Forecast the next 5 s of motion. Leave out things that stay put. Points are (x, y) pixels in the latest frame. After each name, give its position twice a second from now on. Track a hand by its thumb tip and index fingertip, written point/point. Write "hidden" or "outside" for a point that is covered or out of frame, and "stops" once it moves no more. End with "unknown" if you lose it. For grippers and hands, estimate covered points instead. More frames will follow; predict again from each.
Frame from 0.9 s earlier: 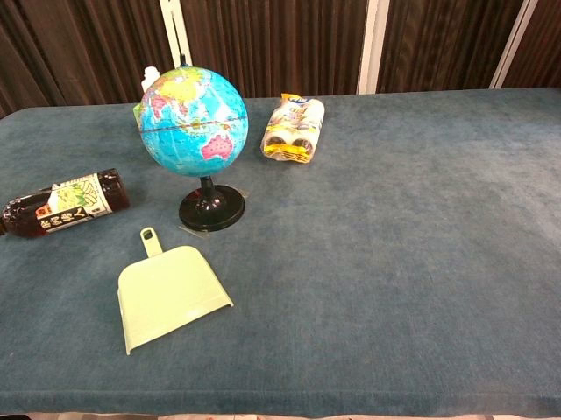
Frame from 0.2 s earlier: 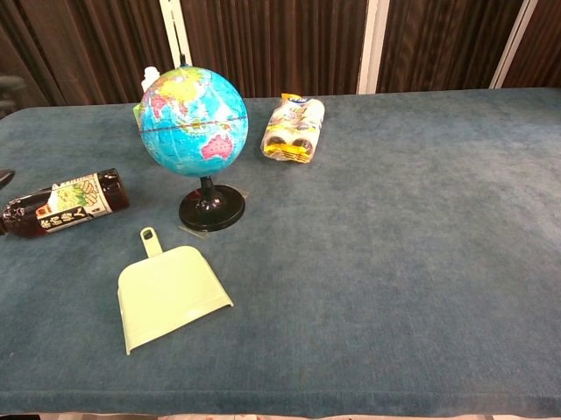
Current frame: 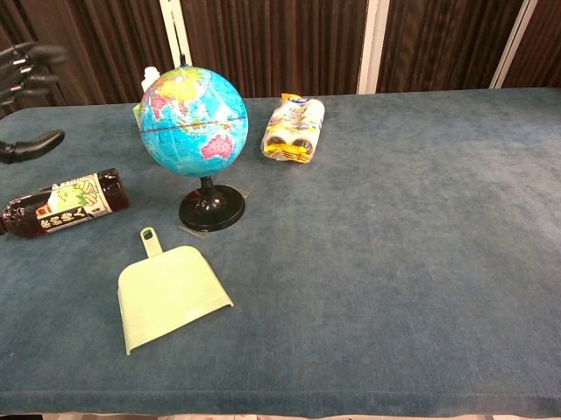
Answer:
left robot hand: (62, 134)/(65, 52) (138, 103)/(132, 33) (165, 102)/(154, 37) (169, 97)/(154, 39) (152, 101)/(138, 42) (147, 106)/(133, 51) (135, 91)/(119, 38) (130, 62)/(113, 6) (174, 71)/(158, 13) (174, 74)/(158, 19) (165, 77)/(153, 29)

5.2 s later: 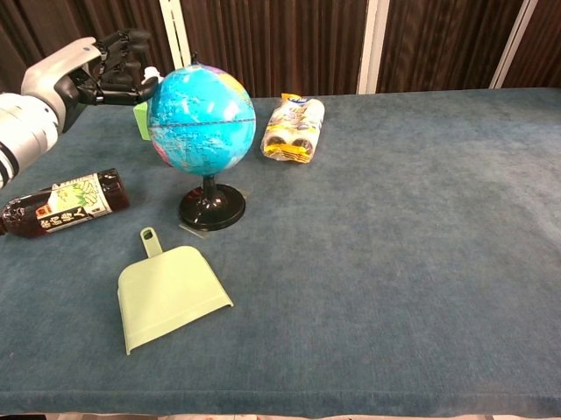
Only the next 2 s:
left robot hand: (156, 80)/(149, 35) (146, 87)/(138, 41) (133, 98)/(121, 38) (89, 125)/(104, 45) outside

